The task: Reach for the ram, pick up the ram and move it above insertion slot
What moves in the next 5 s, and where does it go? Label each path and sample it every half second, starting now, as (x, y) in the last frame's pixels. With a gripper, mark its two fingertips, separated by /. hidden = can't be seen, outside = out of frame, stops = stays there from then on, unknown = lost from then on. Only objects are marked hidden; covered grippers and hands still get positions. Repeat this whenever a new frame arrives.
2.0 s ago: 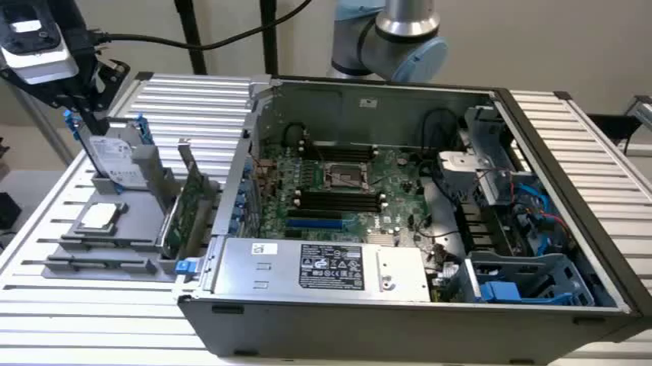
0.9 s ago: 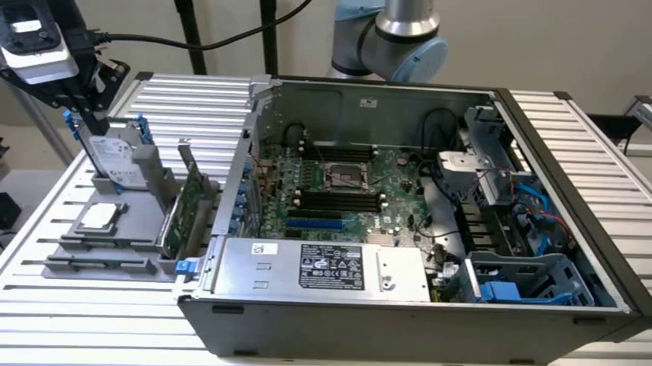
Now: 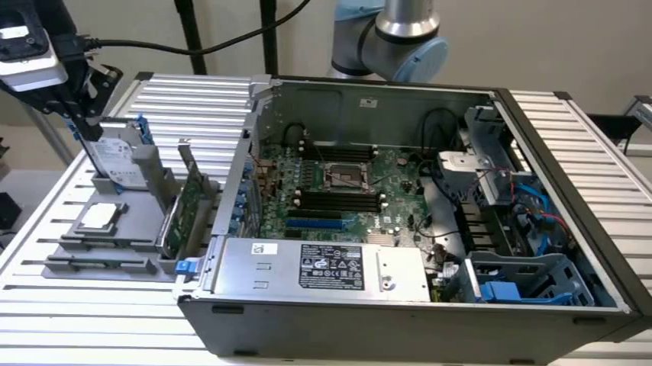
black robot gripper: (91, 140)/(97, 138) (81, 149)/(87, 147) (73, 155)/(79, 153) (66, 160)/(73, 158) (60, 164)/(66, 162) (54, 168)/(60, 166) (50, 171)/(56, 169) stops

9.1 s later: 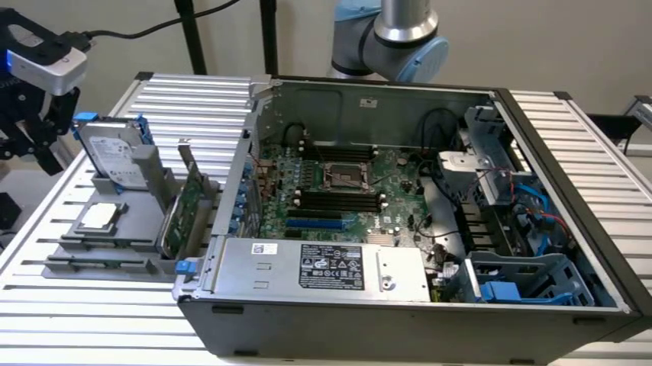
black robot gripper: (52, 174)/(58, 171) (53, 174)/(59, 171) (54, 174)/(59, 171) (55, 175)/(60, 172) (55, 175)/(60, 172) (57, 175)/(61, 172) (58, 175)/(62, 172) (58, 176)/(63, 171) (55, 179)/(66, 167) (53, 184)/(69, 167) (53, 190)/(71, 168)

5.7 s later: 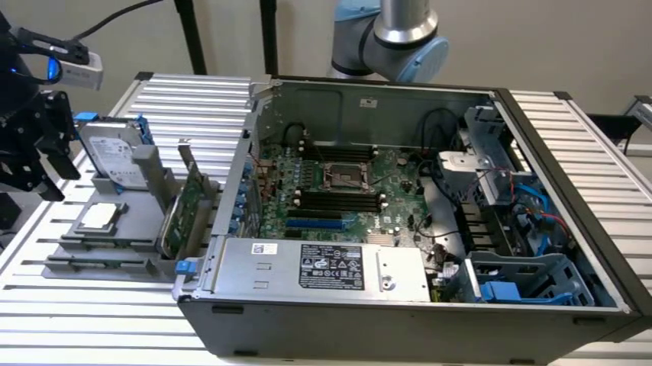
black robot gripper: (56, 200)/(73, 179) (59, 208)/(76, 187) (62, 216)/(79, 193) (66, 223)/(82, 200) (70, 230)/(85, 207) (73, 237)/(88, 214) (77, 243)/(92, 221) (81, 249)/(95, 226) (84, 254)/(98, 232) (86, 258)/(100, 236) (89, 263)/(102, 240)

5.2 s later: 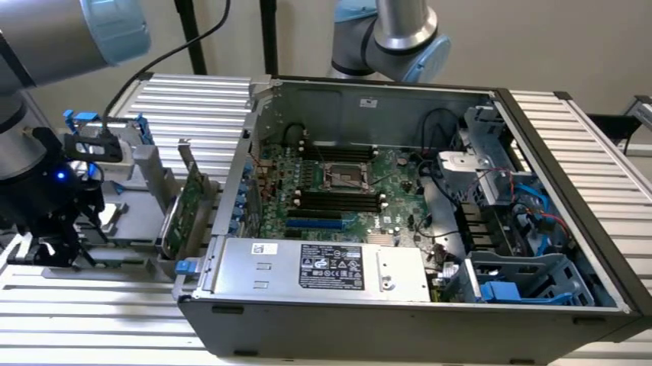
black robot gripper: (90, 264)/(103, 242) (94, 268)/(106, 245) (96, 271)/(108, 249) (98, 273)/(109, 251) (99, 274)/(110, 252) (99, 274)/(110, 251) (99, 272)/(110, 250) (99, 272)/(110, 251) (100, 271)/(110, 253) (102, 270)/(109, 256) (104, 268)/(108, 260)

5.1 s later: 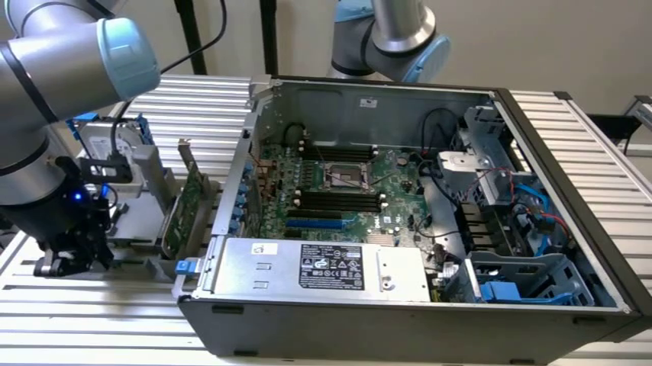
green RAM stick: (98, 263) (98, 263) (98, 263) (98, 263) (98, 263) (98, 263) (98, 263) (97, 260) (94, 255) (90, 249) (86, 242)
black robot gripper: (104, 267)/(108, 260) (105, 265)/(107, 261) (105, 264)/(107, 261) (105, 264)/(107, 261) (105, 264)/(107, 261) (105, 264)/(107, 261) (105, 264)/(107, 261) (104, 262)/(106, 259) (101, 257)/(103, 254) (97, 251)/(99, 248) (92, 244)/(94, 241)

